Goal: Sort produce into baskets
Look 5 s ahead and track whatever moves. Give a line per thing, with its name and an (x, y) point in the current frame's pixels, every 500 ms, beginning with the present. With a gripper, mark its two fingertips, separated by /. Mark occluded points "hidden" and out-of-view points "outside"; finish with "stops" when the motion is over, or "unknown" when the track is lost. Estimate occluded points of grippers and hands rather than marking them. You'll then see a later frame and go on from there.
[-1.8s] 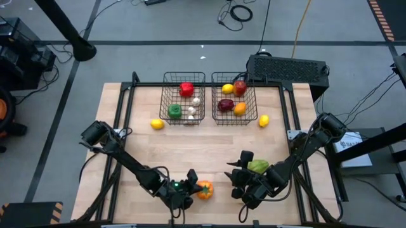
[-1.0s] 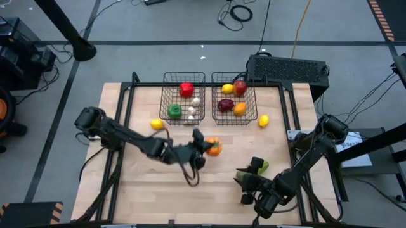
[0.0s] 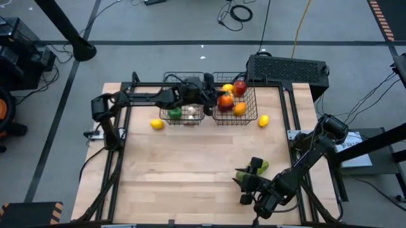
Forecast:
orange tomato: (225, 100) (225, 107) (225, 113) (225, 116) stops
robot's left gripper: (224, 92)/(224, 92) (227, 104)/(227, 104) (226, 112)/(226, 112) (226, 111)/(226, 112) (215, 109)/(215, 110) (172, 127)/(172, 127) (155, 136)/(156, 137) (148, 122)/(153, 132) (151, 121)/(159, 130) (155, 121)/(162, 130) (153, 120)/(160, 129)

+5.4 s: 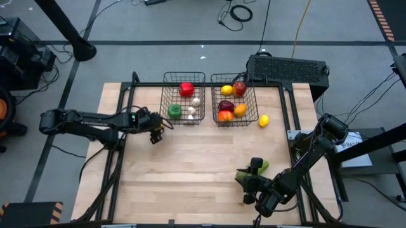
yellow lemon: hidden (158, 124) (160, 127) (161, 129) (161, 133) hidden (159, 127) (168, 134) (174, 142) (175, 147) (176, 149)
robot's left gripper: (156, 119)/(161, 129) (156, 119)/(160, 129) (157, 123)/(162, 132) (158, 128)/(162, 136) (159, 132)/(162, 139) (155, 130)/(159, 138) (157, 126)/(161, 134) (172, 130)/(174, 140) (178, 136)/(176, 149) (178, 144)/(175, 158) (181, 144)/(178, 157)
robot's right gripper: (235, 177)/(237, 169) (236, 179)/(238, 171) (237, 180)/(238, 172) (237, 181)/(238, 173) (237, 181)/(238, 173) (237, 181)/(238, 172) (237, 181)/(238, 172) (227, 165)/(232, 158) (196, 139)/(197, 131) (185, 135)/(185, 131) (183, 125)/(184, 123)

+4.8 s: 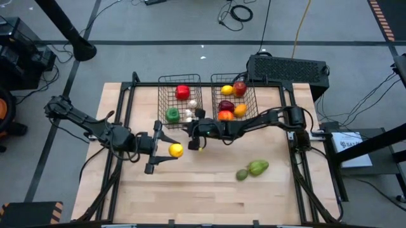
yellow lemon: (176, 150) (176, 149) (177, 145) (190, 118) (216, 99) (224, 99) (222, 104) (221, 106) stops
robot's left gripper: (180, 144)/(178, 158) (180, 143)/(178, 157) (180, 143)/(178, 156) (188, 111)/(192, 124) (215, 90)/(221, 100) (227, 96)/(233, 105) (223, 96)/(229, 105) (223, 99)/(229, 110) (200, 128)/(204, 141) (185, 128)/(188, 139) (177, 131)/(180, 142)
robot's right gripper: (182, 127)/(182, 125) (183, 124)/(183, 122) (190, 132)/(190, 130) (230, 136)/(231, 134) (242, 130)/(242, 128) (242, 131)/(242, 129) (242, 132)/(242, 129) (242, 132)/(243, 130) (248, 130)/(249, 128) (254, 135)/(256, 134) (242, 170)/(242, 164)

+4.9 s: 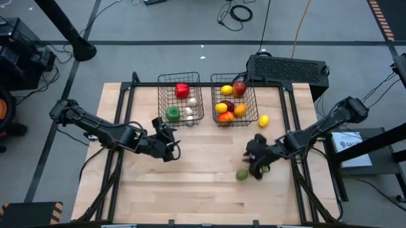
small dark green avocado: (242, 175) (242, 175) (242, 175) hidden hidden hidden hidden (224, 139) hidden hidden hidden
light green chayote: (258, 167) (258, 167) (258, 167) (261, 166) (265, 164) stops
robot's right gripper: (242, 160)/(243, 155) (243, 185)/(243, 175) (240, 183)/(239, 171) (244, 182)/(243, 168) (251, 182)/(250, 169) (252, 183)/(252, 171) (252, 182)/(252, 173) (232, 165)/(232, 156) (227, 111)/(229, 103) (229, 98)/(234, 91) (229, 101)/(236, 93)

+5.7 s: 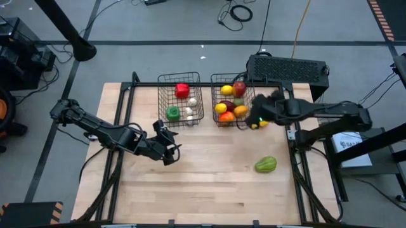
light green chayote: (266, 165) (266, 165) hidden (266, 165) (266, 165) (266, 165) (262, 166) (229, 146) (205, 115) (191, 94) (186, 98)
robot's left gripper: (178, 134)/(182, 145) (182, 135)/(185, 146) (183, 135)/(187, 145) (183, 134)/(186, 145) (184, 136)/(186, 147) (184, 136)/(186, 147) (184, 136)/(186, 147) (183, 134)/(186, 145) (176, 129)/(181, 139) (172, 133)/(175, 143) (170, 135)/(174, 145)
robot's right gripper: (250, 108)/(257, 102) (253, 146)/(257, 137) (264, 171)/(264, 161) (260, 175)/(256, 162) (262, 173)/(257, 160) (261, 171)/(258, 162) (260, 171)/(257, 163) (221, 158)/(220, 150) (195, 119)/(196, 109) (182, 99)/(185, 91) (181, 101)/(184, 93)

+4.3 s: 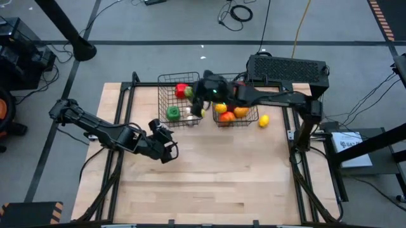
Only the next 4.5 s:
light green chayote: (192, 92) (187, 96) (185, 100) (185, 103) stops
robot's left gripper: (174, 132)/(178, 142) (170, 134)/(174, 144) (171, 135)/(174, 145) (171, 135)/(174, 145) (170, 135)/(174, 145) (172, 136)/(175, 146) (175, 137)/(178, 147) (177, 137)/(179, 147) (171, 132)/(174, 143) (160, 126)/(165, 135)
robot's right gripper: (186, 96)/(189, 87) (181, 102)/(183, 95) (182, 102)/(185, 95) (182, 103)/(187, 93) (194, 117)/(196, 105) (246, 108)/(255, 96) (251, 118)/(260, 108) (250, 128)/(260, 120) (259, 127)/(270, 122) (259, 129)/(270, 122)

